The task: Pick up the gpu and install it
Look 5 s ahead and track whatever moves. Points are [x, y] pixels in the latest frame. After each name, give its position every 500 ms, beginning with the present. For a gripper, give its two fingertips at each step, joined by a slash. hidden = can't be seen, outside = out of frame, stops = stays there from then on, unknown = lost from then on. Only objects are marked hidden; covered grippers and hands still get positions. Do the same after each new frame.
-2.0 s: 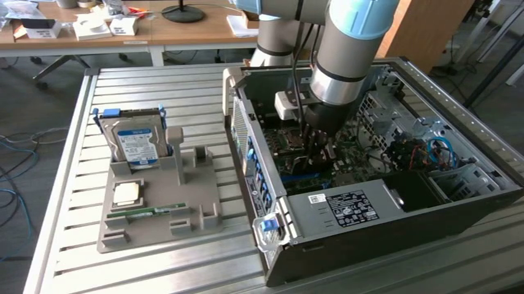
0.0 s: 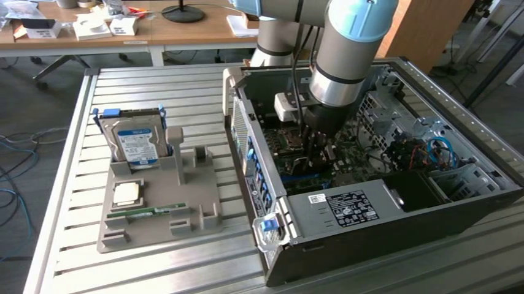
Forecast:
gripper: [306, 159]/[310, 168] [307, 156]/[311, 165] [309, 149]/[313, 158] [311, 141]/[316, 151] [314, 133]/[319, 143] [316, 127]/[321, 136] [316, 127]/[321, 136] [316, 127]/[321, 136] [317, 127]/[321, 135] [318, 131]/[319, 131] [318, 131]/[319, 131]

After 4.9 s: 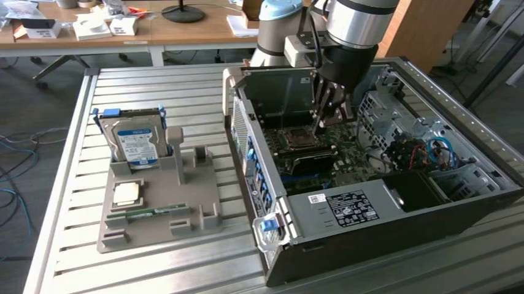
gripper: [318, 131]/[319, 131] [318, 132]/[318, 133] [317, 136]/[317, 136] [316, 139]/[316, 139] [315, 143]/[315, 143] [314, 144]/[314, 144] [313, 145]/[313, 145] [311, 145]/[311, 146] stops

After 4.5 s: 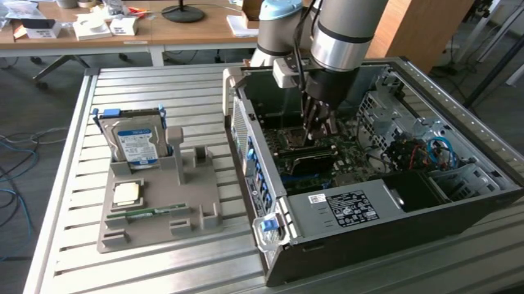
gripper: [308, 142]/[308, 143] [308, 143]/[308, 143] [306, 145]/[306, 145] [305, 147]/[305, 147] [304, 148]/[305, 148] [304, 149]/[304, 149] [303, 151]/[304, 151] stops

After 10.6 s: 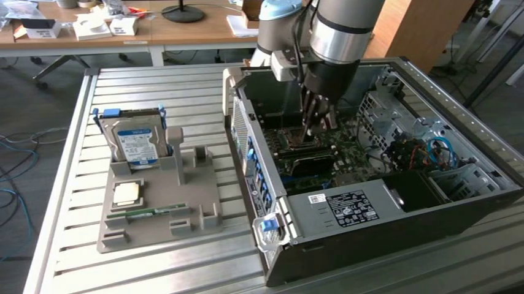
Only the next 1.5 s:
gripper: [307, 138]/[307, 138] [309, 133]/[309, 133] [310, 129]/[310, 129] [311, 127]/[311, 127]

